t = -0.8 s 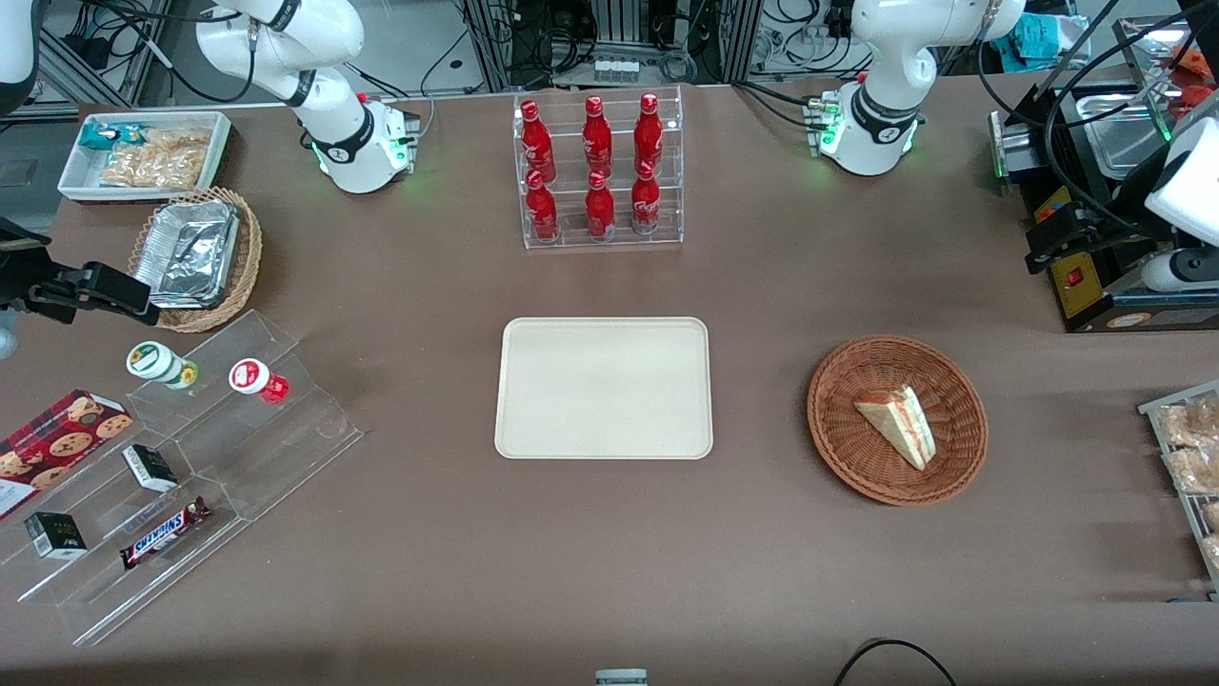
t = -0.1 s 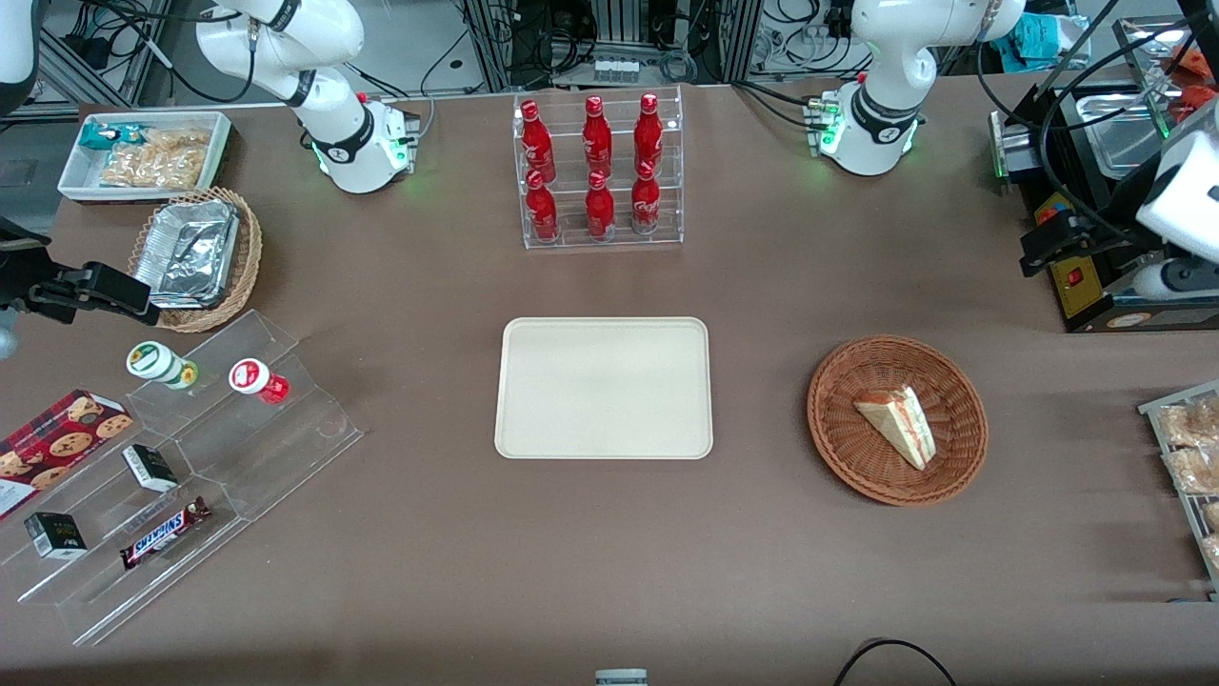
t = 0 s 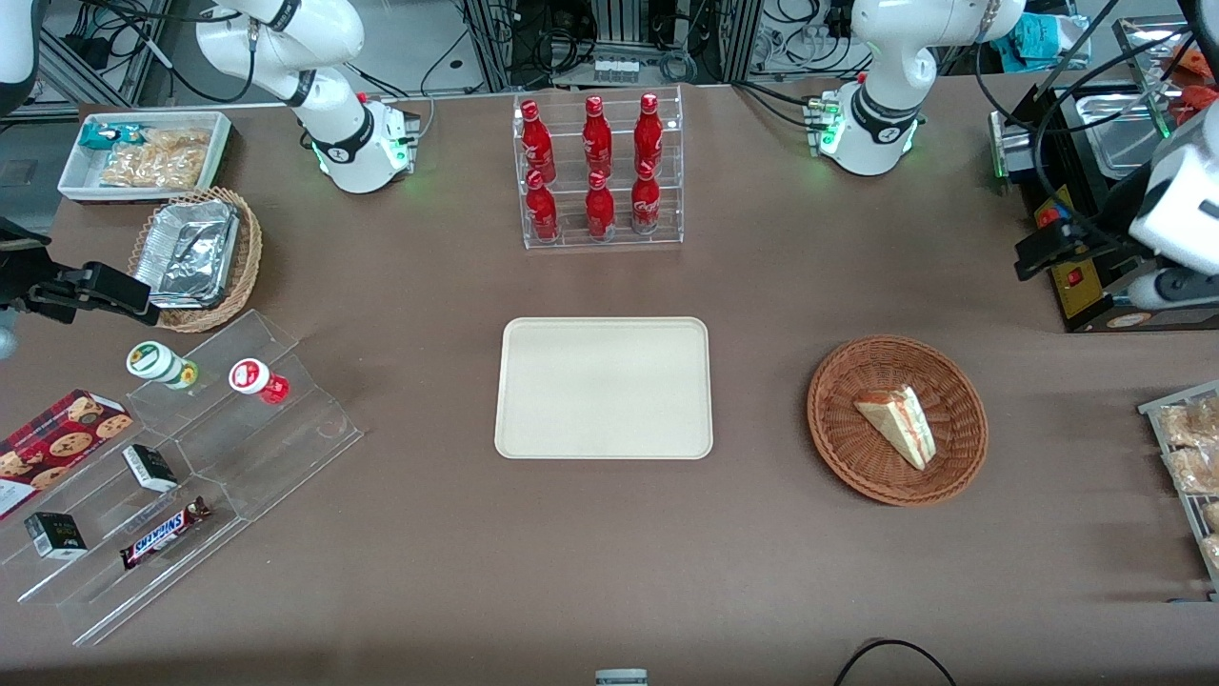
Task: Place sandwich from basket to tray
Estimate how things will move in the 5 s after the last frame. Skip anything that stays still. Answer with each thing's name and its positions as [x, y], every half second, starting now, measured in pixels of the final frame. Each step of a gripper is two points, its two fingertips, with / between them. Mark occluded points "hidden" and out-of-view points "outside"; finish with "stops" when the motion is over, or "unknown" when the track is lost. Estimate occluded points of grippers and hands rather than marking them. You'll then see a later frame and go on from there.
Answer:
triangular sandwich: [899, 423] [899, 423] [899, 423] [899, 423] [883, 422] [791, 414] [700, 406] [615, 394] [606, 389] stops
gripper: [1021, 274]/[1100, 261] [958, 356]/[1012, 323] [909, 405]/[950, 370] [882, 423]/[918, 389] [886, 419]/[903, 402] [840, 398]/[852, 391] [678, 376]/[693, 371] [606, 370]/[621, 368] [597, 368]/[621, 367] [612, 362]/[669, 355] [773, 334]/[839, 325]

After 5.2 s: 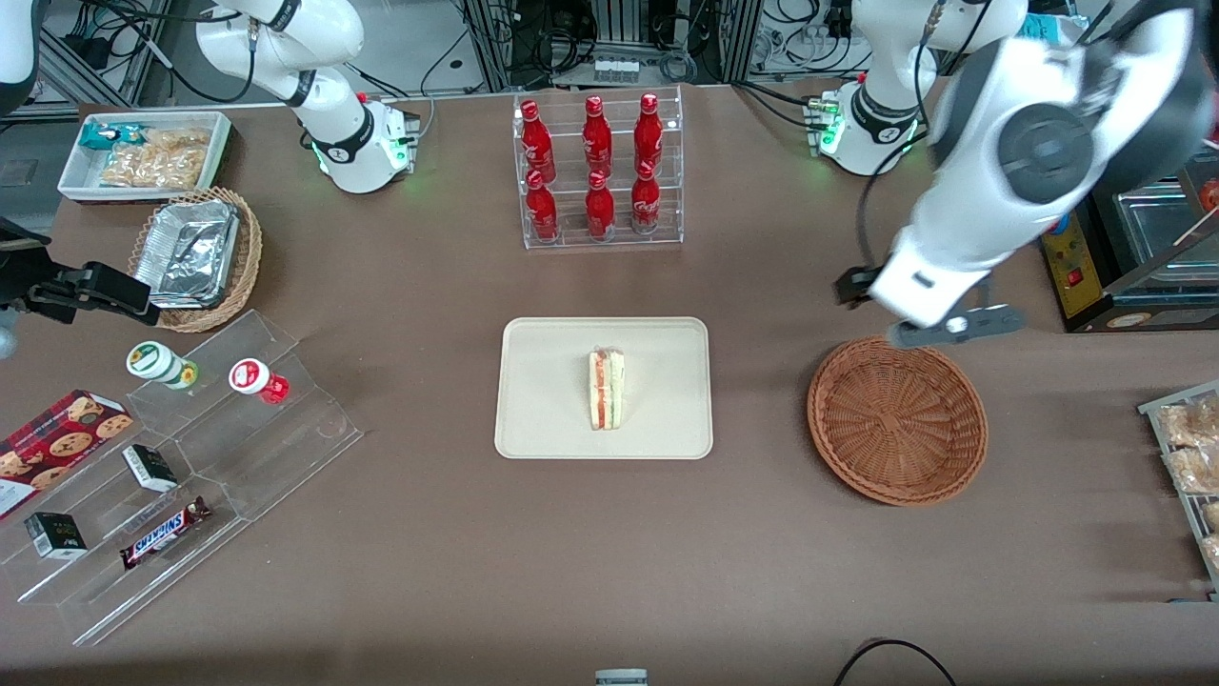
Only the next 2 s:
gripper: [853, 303]/[921, 293] [955, 288]/[1026, 273] [993, 291]/[1066, 274] [1027, 285]/[1106, 273] [1029, 277]/[1108, 270]

